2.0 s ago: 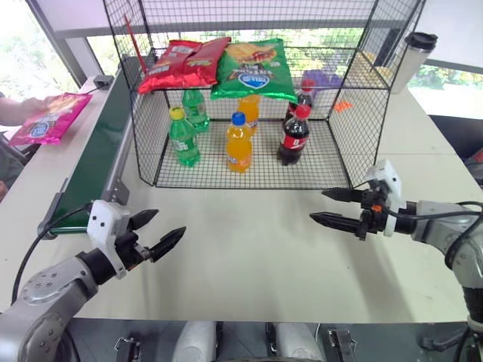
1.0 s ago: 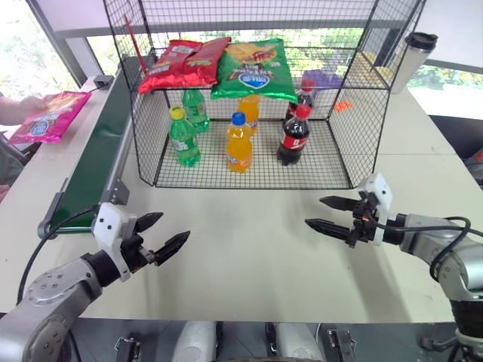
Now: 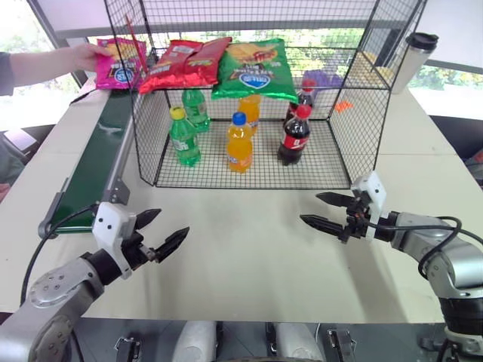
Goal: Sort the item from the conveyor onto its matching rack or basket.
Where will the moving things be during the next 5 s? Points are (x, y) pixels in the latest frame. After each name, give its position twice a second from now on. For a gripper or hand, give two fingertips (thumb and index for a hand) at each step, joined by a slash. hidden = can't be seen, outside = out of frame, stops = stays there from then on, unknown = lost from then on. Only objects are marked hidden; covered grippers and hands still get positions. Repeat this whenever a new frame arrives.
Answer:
pink chip bag: (121, 64) (118, 81) (108, 100) (99, 123) (90, 149) (70, 181) (63, 191) (49, 176) (43, 120) (106, 90) (160, 84)
left gripper: (162, 209)/(189, 227) (165, 214)/(192, 233) (159, 204)/(189, 226) (88, 193)/(126, 225) (5, 233)/(37, 256) (25, 206)/(50, 239) (37, 208)/(49, 230) (26, 185)/(30, 202) (6, 143)/(7, 153) (71, 103)/(78, 111) (133, 98)/(140, 105)
right gripper: (315, 195)/(300, 216) (315, 197)/(299, 218) (311, 194)/(295, 215) (293, 190)/(281, 213) (268, 193)/(260, 221) (270, 188)/(263, 218) (274, 179)/(264, 208) (279, 169)/(268, 197) (291, 148)/(281, 174) (301, 117)/(293, 143) (293, 104)/(288, 132)
human hand: (112, 54)/(107, 60) (79, 77)/(88, 74) outside outside outside outside outside outside outside outside outside

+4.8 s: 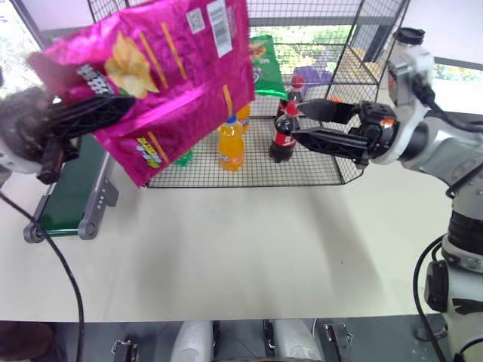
pink chip bag: (156, 80) (166, 90) (177, 100) (193, 112) (211, 117) (252, 85) (318, 35) (328, 41) (320, 58) (326, 58) (326, 62)
left gripper: (130, 93)/(137, 100) (138, 105)/(145, 112) (147, 117)/(153, 125) (156, 126)/(162, 134) (163, 131)/(169, 141) (140, 109)/(155, 136) (131, 111)/(153, 145) (139, 119)/(161, 150) (146, 124)/(169, 152) (149, 129)/(173, 156) (152, 133)/(176, 158)
right gripper: (297, 107)/(291, 134) (287, 100)/(284, 129) (277, 93)/(278, 125) (267, 97)/(269, 123) (255, 112)/(251, 121) (282, 87)/(278, 94) (325, 36)/(326, 33) (332, 46)/(337, 38) (328, 69)/(332, 60) (329, 75)/(338, 48) (319, 103)/(336, 50)

